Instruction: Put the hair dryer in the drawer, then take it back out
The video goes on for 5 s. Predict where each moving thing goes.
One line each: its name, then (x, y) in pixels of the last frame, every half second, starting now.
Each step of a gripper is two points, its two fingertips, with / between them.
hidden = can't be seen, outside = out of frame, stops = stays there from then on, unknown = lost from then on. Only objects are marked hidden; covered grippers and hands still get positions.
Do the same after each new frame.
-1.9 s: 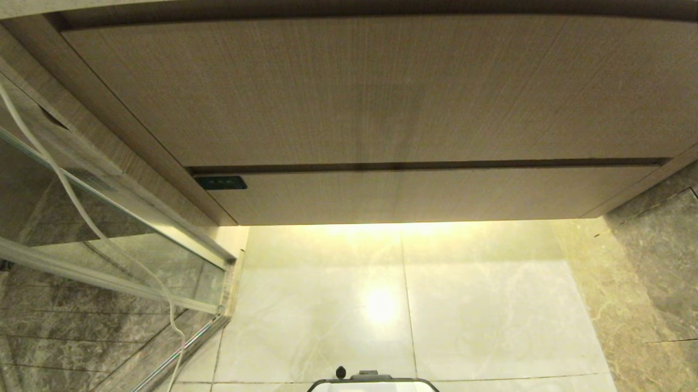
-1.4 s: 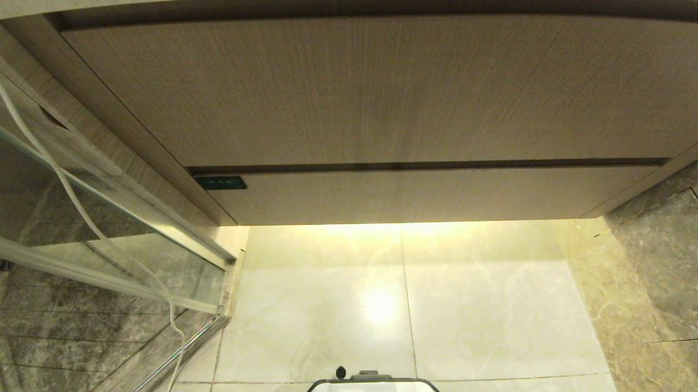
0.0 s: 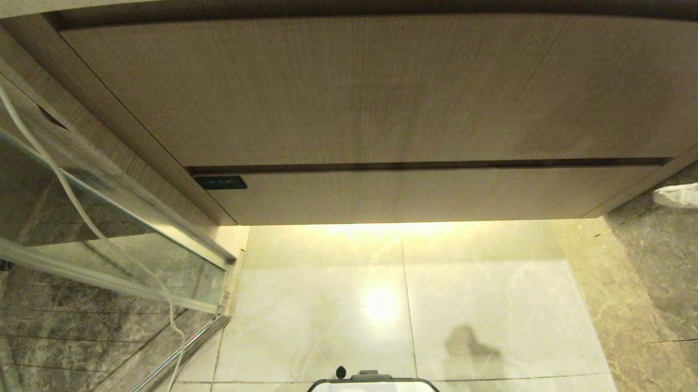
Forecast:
robot's right gripper: (660, 198)/(661, 198) (555, 256)/(558, 253) (539, 285)/(544, 248) (492, 242)/(502, 195) (467, 215)/(484, 168) (463, 214)/(480, 167) (460, 209)/(477, 164) (458, 209)/(475, 164) (463, 213)/(480, 170) (482, 231)/(497, 188) (490, 242)/(505, 199)

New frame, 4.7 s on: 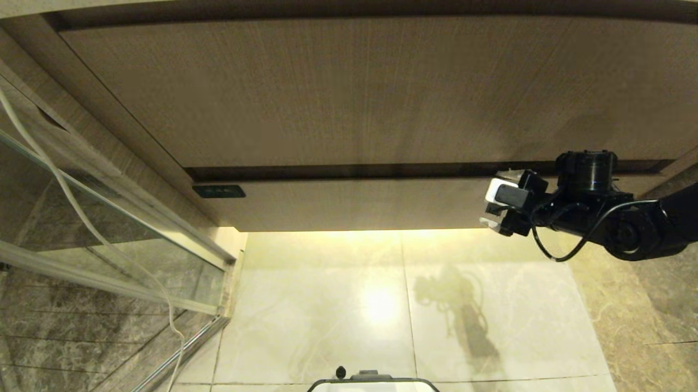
light wooden drawer: (424, 200) (426, 208) (428, 216) (426, 211) (428, 213) (429, 219) (430, 226) (431, 234) (432, 246) (433, 261) (434, 280)
robot's right gripper: (487, 236)/(501, 192) (490, 240)/(506, 197) (492, 235)/(510, 191) (505, 222)/(527, 175) (544, 221)/(561, 194) (600, 231)/(602, 230) (661, 295)/(663, 295) outside outside outside outside

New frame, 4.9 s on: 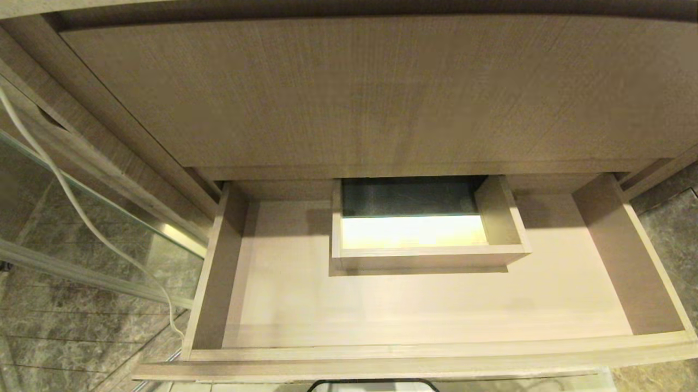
light wooden drawer: (434, 280) (434, 282) (434, 283) (431, 286) (426, 288) (422, 292) (419, 300) (415, 303) stops
white hair dryer: hidden hidden hidden hidden hidden (668, 10) (653, 34) (631, 78) (616, 93) (610, 99) (611, 101)

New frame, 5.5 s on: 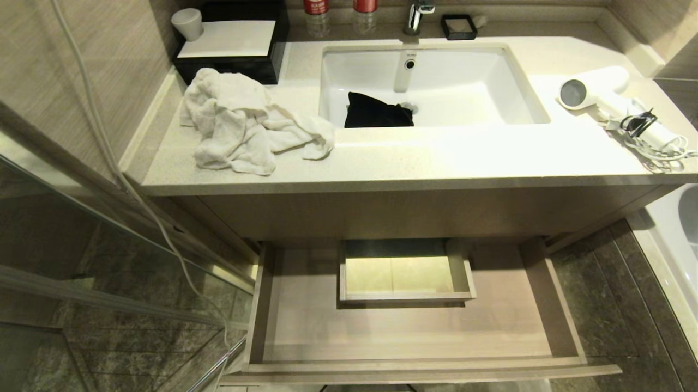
light wooden drawer: (413, 315) (415, 335) (417, 350) (420, 365) stops
white hair dryer: (617, 107) (638, 130) (653, 156) (669, 181) (672, 186) stops
robot's right gripper: outside outside outside outside outside (619, 299)/(620, 298) outside outside outside outside (683, 199)/outside

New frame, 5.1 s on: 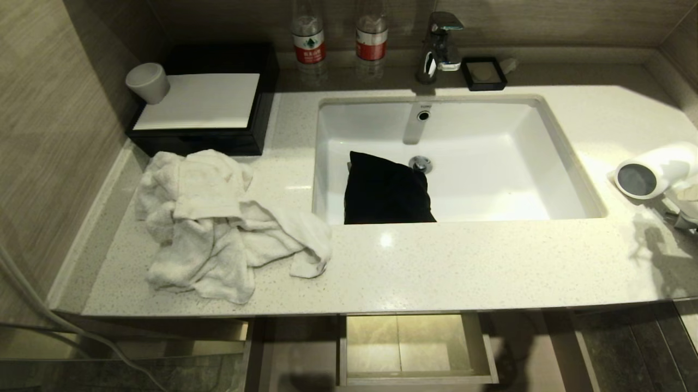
white hair dryer: (672, 186) (672, 185) (674, 183) (675, 182) (676, 182) (676, 182) (677, 181) stops
robot's right gripper: (683, 199)/outside (671, 198)/outside (659, 190)/outside (657, 184)/outside (656, 198)/outside (653, 201)/outside (644, 196)/outside (643, 198)/(682, 201) (653, 196)/(675, 197) (664, 191)/(687, 191) (662, 201)/(686, 200)

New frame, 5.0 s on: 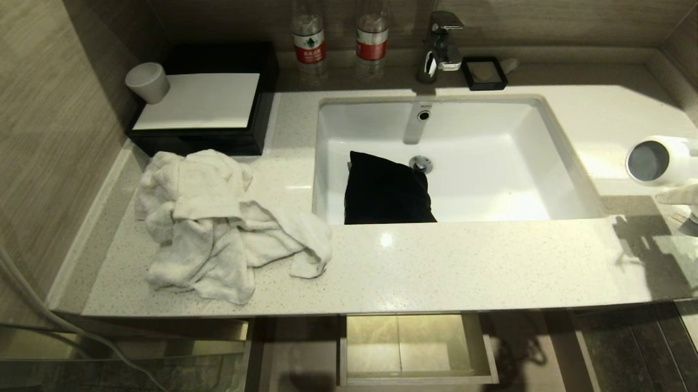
light wooden drawer: (420, 368) (420, 368) (420, 368) (420, 368) (421, 367) (422, 365) (422, 357) (421, 338) (418, 318) (414, 305) (414, 304)
white hair dryer: (679, 176) (685, 198) (691, 220) (693, 233) (695, 235) (695, 238) (695, 248) (691, 271) (690, 281) (690, 289) (688, 293)
robot's right gripper: (662, 201)/(686, 200) (683, 235)/outside outside outside outside outside outside outside outside outside (697, 344)/outside

